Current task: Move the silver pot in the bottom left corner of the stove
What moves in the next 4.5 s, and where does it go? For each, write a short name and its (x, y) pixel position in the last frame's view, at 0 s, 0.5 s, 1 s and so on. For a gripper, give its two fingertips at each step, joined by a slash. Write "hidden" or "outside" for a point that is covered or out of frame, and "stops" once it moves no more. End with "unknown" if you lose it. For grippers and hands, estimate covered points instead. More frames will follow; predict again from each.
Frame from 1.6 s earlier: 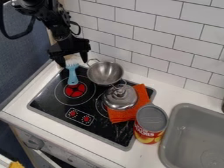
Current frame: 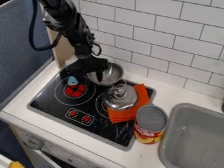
silver pot: (105, 73) (106, 74) (102, 74) (87, 69) (61, 74) (46, 85) (41, 93) stops
black robot gripper: (80, 83)/(100, 82) (87, 82)/(94, 81) (83, 78)/(88, 77) (68, 71)/(73, 69) (40, 77)/(45, 75) (24, 90)/(29, 88) (19, 100)/(25, 98) (14, 98)/(26, 96) (6, 92)/(26, 88) (0, 88)/(26, 82)

